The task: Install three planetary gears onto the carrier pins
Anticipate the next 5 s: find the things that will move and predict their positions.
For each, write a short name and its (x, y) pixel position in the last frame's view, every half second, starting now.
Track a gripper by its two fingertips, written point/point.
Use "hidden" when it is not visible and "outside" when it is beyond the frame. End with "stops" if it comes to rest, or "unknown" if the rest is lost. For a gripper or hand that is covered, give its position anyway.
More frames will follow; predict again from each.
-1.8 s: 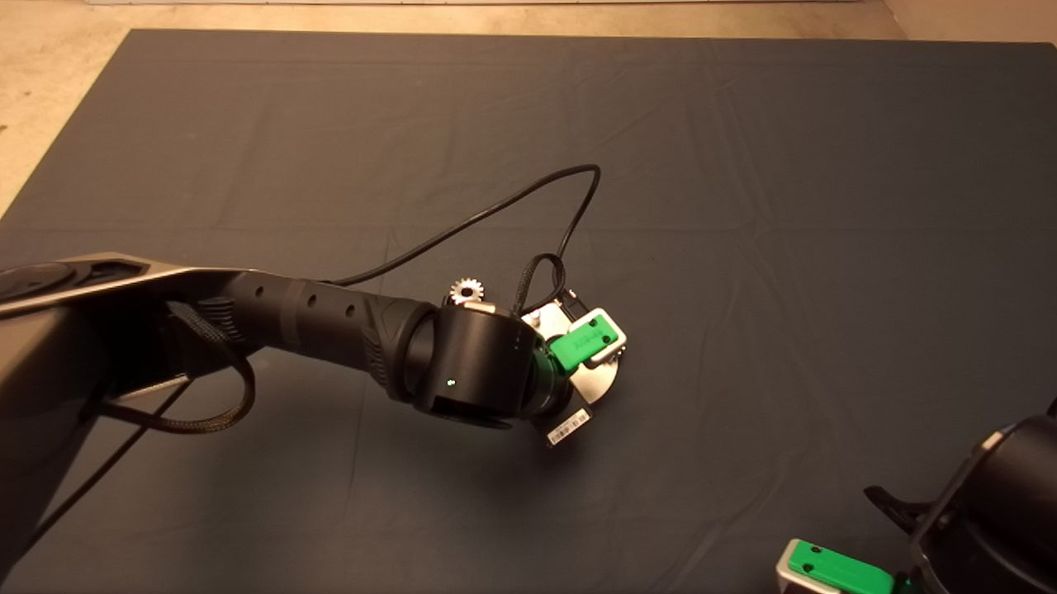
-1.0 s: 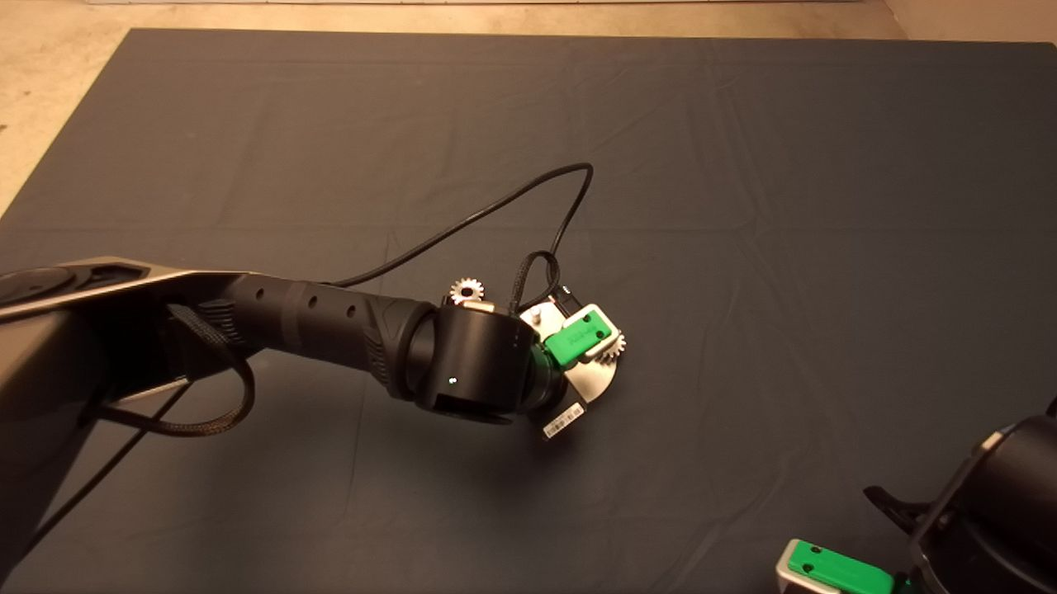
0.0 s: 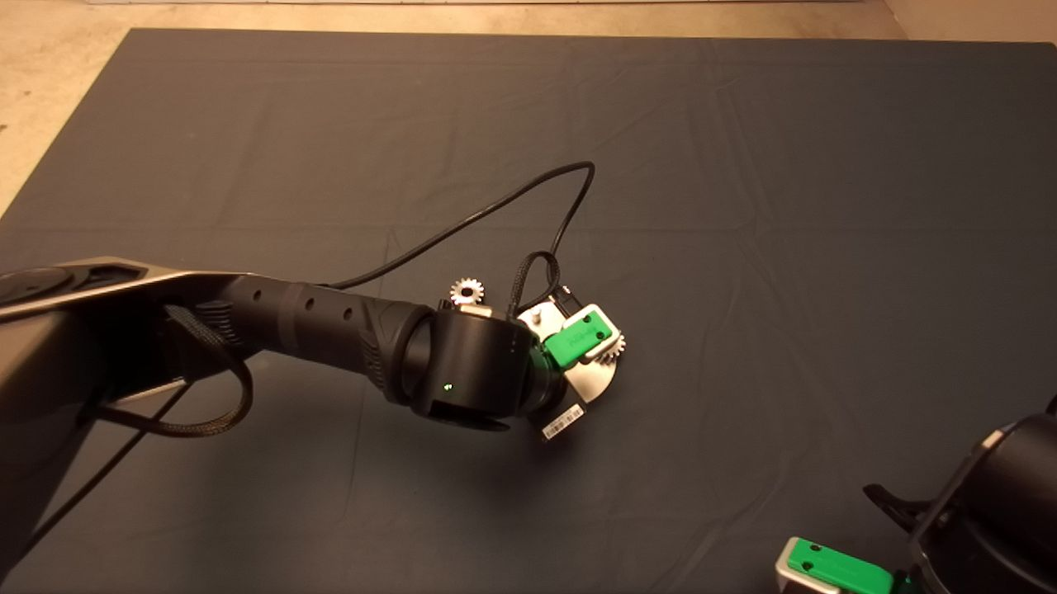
robot's left gripper: (547, 373)/(561, 391) (546, 371)/(562, 393) (545, 369)/(566, 397) (544, 366)/(567, 396) (521, 326)/(543, 356) (453, 275)/(472, 301) (429, 267)/(446, 291) (429, 264)/(447, 289) (431, 266)/(450, 290) (430, 263)/(449, 287) (437, 275)/(456, 298)

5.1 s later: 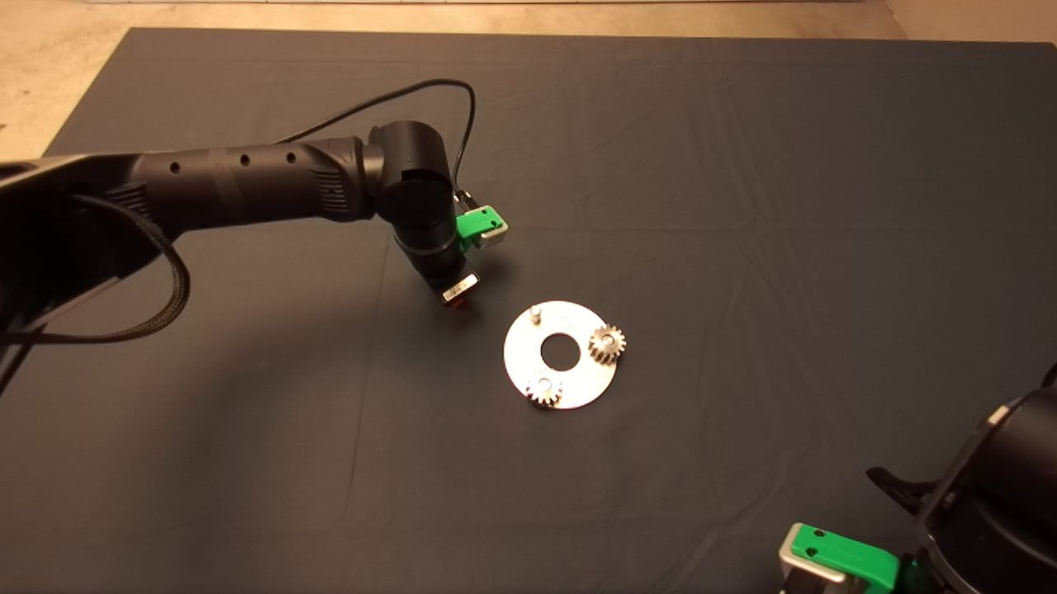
robot's left gripper: (440, 276)/(459, 299) (445, 277)/(461, 296) (446, 278)/(460, 295) (447, 280)/(459, 294) (445, 290)/(455, 302) (454, 295)/(464, 307) (470, 288)/(481, 300) (468, 279)/(479, 290) (472, 270)/(483, 282) (485, 279)/(496, 291) (515, 286)/(525, 299)

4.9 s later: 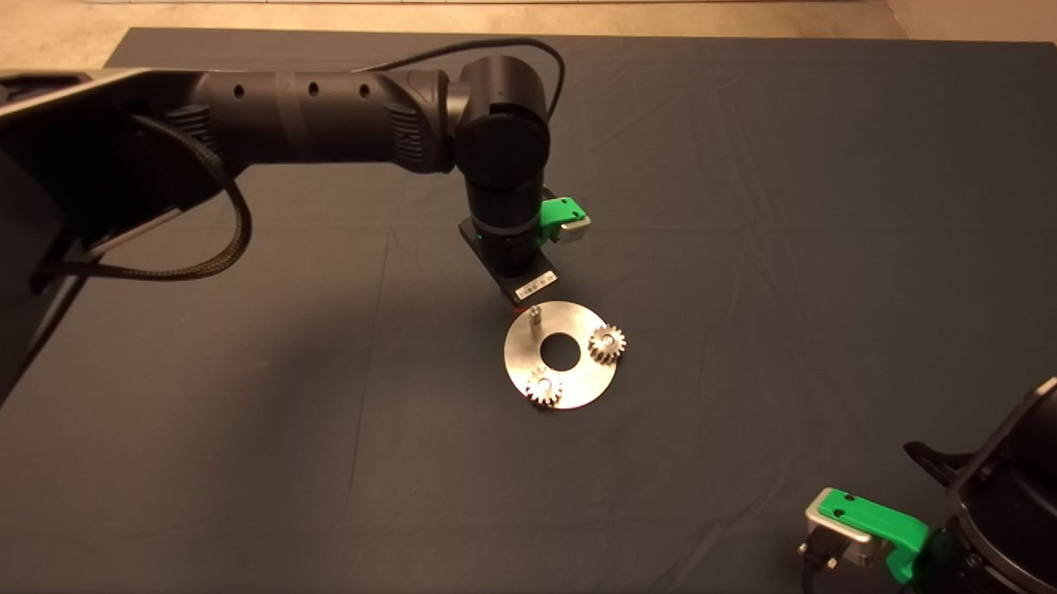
robot's left gripper: (507, 288)/(518, 301) (524, 289)/(535, 303) (529, 296)/(541, 309) (532, 299)/(544, 313) (535, 307)/(547, 320) (536, 296)/(547, 310) (535, 308)/(546, 321) stops

